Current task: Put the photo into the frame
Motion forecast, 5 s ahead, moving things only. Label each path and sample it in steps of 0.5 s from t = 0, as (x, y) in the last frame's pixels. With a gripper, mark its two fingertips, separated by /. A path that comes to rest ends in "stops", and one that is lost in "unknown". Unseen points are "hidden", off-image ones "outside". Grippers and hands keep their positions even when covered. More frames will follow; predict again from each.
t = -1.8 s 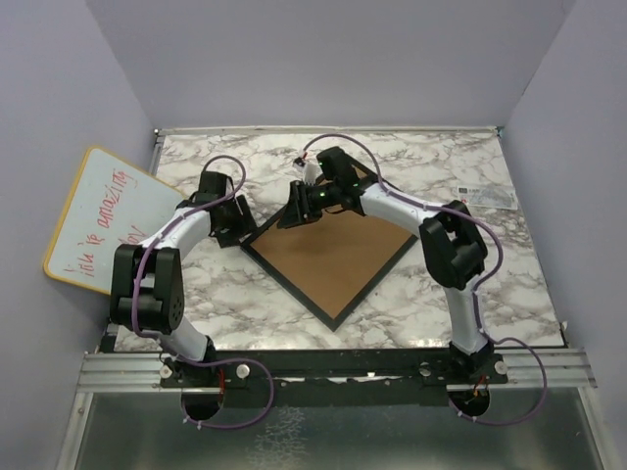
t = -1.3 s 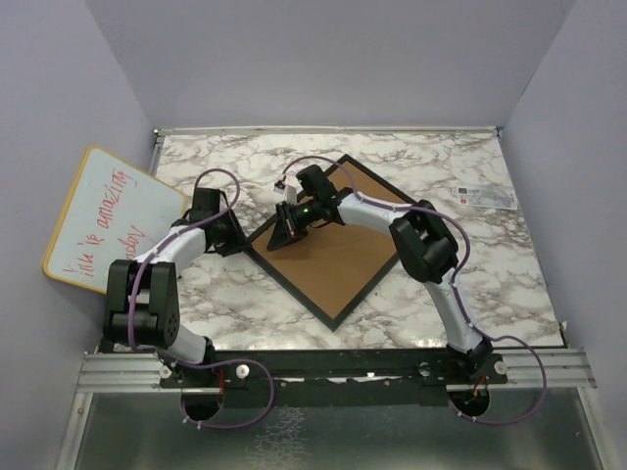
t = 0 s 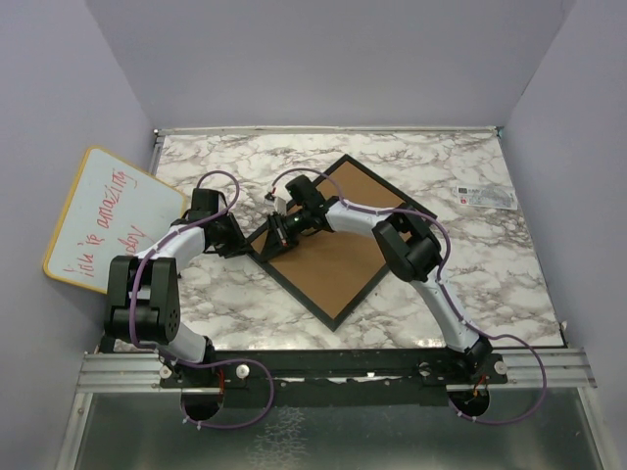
black picture frame with brown backing: (339, 234) (339, 234) (339, 234) (339, 234) (340, 232) (345, 221) (347, 215) stops
robot's left gripper: (246, 251)/(251, 249) (245, 251)/(250, 249) (245, 251)/(249, 249) (245, 250)/(250, 248) (246, 249)/(251, 246) (254, 214)/(259, 211) (245, 230)/(265, 217) (272, 238)/(279, 234) stops
robot's right gripper: (262, 260)/(262, 260) (265, 259)/(265, 259) (267, 257)/(267, 257) (272, 251)/(272, 251) (279, 241)/(283, 241) (294, 259)/(298, 259) (290, 254)/(291, 254) (293, 256)/(294, 257) (295, 254)/(296, 254) stops

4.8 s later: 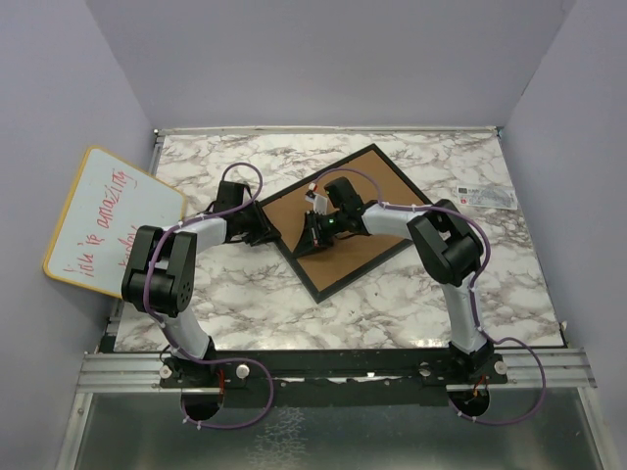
black picture frame with brown backing: (347, 215) (346, 213) (343, 207) (342, 205) (341, 209) (338, 221) (337, 227) (347, 236) stops
robot's left gripper: (271, 238)/(277, 234) (271, 237)/(277, 233) (261, 214)/(270, 209) (256, 208)/(278, 196) (263, 220)/(282, 209) (265, 192)/(285, 184) (289, 178)/(314, 173) (257, 163)/(287, 156) (250, 234)/(261, 227) (256, 231)/(258, 229) (257, 229)/(258, 228)
robot's right gripper: (298, 254)/(298, 254) (308, 234)/(314, 234) (375, 178)/(397, 186) (396, 168)/(420, 178) (395, 190)/(412, 198) (385, 238)/(403, 245) (377, 262)/(399, 270) (363, 183)/(382, 187) (287, 212)/(290, 212) (272, 229)/(273, 229) (266, 230)/(268, 230)

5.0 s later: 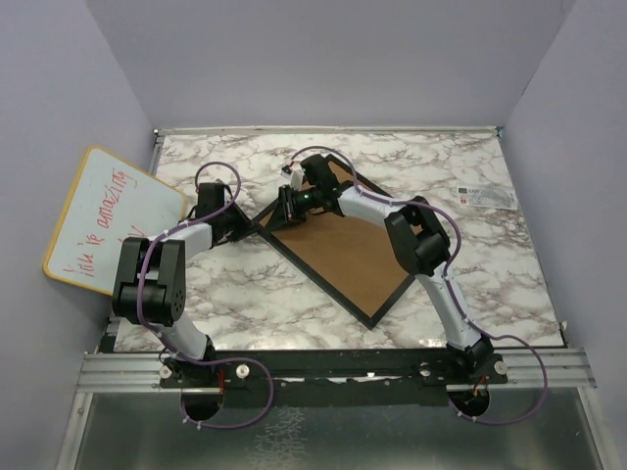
robot's right gripper: (266, 230)/(268, 230) (266, 229)/(267, 230) (266, 230)/(268, 230) (269, 231)/(269, 231) (266, 226)/(267, 226) (268, 233)/(269, 233) (270, 233)/(270, 233) (272, 231)/(272, 231) (273, 231)/(274, 231) (283, 223)/(283, 223) (296, 230)/(301, 231)

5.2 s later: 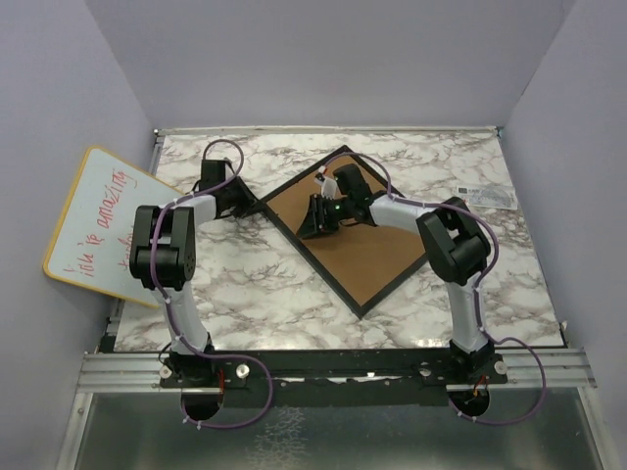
black picture frame with brown backing: (353, 223) (354, 217) (354, 217) (354, 217) (354, 217) (354, 217) (356, 213) (361, 205) stops
robot's left gripper: (262, 208)/(264, 206) (257, 208)/(274, 194) (281, 222)/(291, 215) (284, 222)/(288, 219) (284, 222)/(288, 219) (284, 222)/(287, 219) (285, 215)/(288, 213) (283, 196)/(296, 189) (286, 210)/(301, 202) (302, 219)/(306, 217) (302, 219)/(304, 217)
robot's right gripper: (298, 235)/(303, 236) (299, 235)/(302, 235) (305, 236)/(306, 236) (307, 235)/(309, 235) (309, 235)/(310, 235) (311, 236)/(311, 236) (328, 221)/(332, 222) (325, 249)/(329, 250) (322, 244)/(324, 245) (325, 247)/(325, 248) (328, 245)/(328, 246)

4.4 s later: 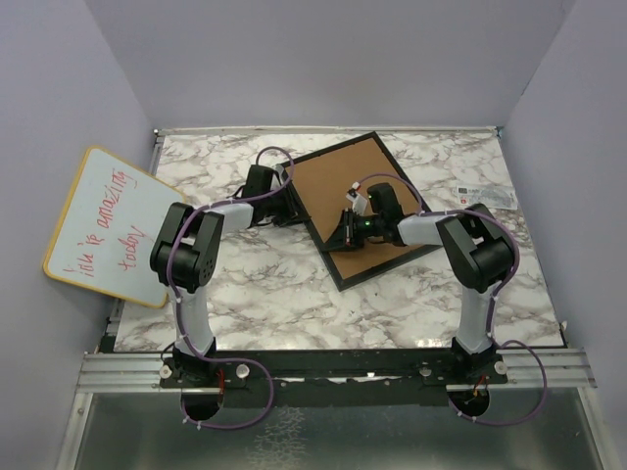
black picture frame with brown backing: (361, 205) (361, 205) (361, 205) (361, 205) (361, 205) (361, 205) (361, 205) (348, 207) (328, 211) (322, 217) (323, 224)
robot's left gripper: (301, 220)/(306, 217) (302, 219)/(304, 217) (302, 219)/(304, 217) (302, 219)/(304, 217) (302, 219)/(304, 217) (295, 218)/(308, 212) (294, 218)/(313, 211) (296, 211)/(315, 203) (283, 187)/(300, 181) (281, 176)/(298, 172) (278, 179)/(303, 174)
robot's right gripper: (324, 248)/(325, 248) (328, 245)/(328, 246) (328, 246)/(329, 246) (330, 246)/(331, 247) (335, 244)/(336, 244) (374, 194)/(387, 199) (416, 194)/(439, 207) (406, 213)/(425, 224) (363, 246)/(381, 253) (322, 269)/(339, 277) (326, 246)/(344, 245)

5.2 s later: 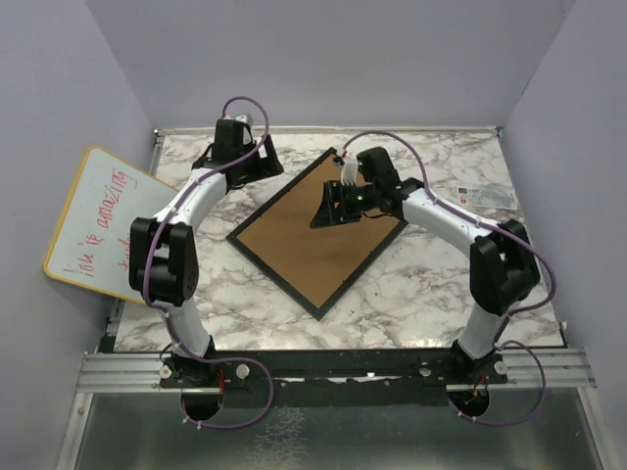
robot's left gripper: (255, 177)/(282, 170) (236, 239)/(253, 229) (239, 248)/(243, 245) (239, 248)/(243, 245) (239, 248)/(243, 245) (239, 248)/(243, 245) (239, 248)/(243, 245) (241, 244)/(245, 241) stops
robot's right gripper: (311, 226)/(325, 224) (267, 224)/(270, 225) (249, 241)/(252, 241) (254, 252)/(255, 252) (256, 254)/(257, 254) (259, 254)/(259, 254) (261, 252)/(261, 252) (264, 247)/(264, 247) (278, 235)/(278, 235) (272, 241)/(272, 241) (258, 245)/(259, 245)

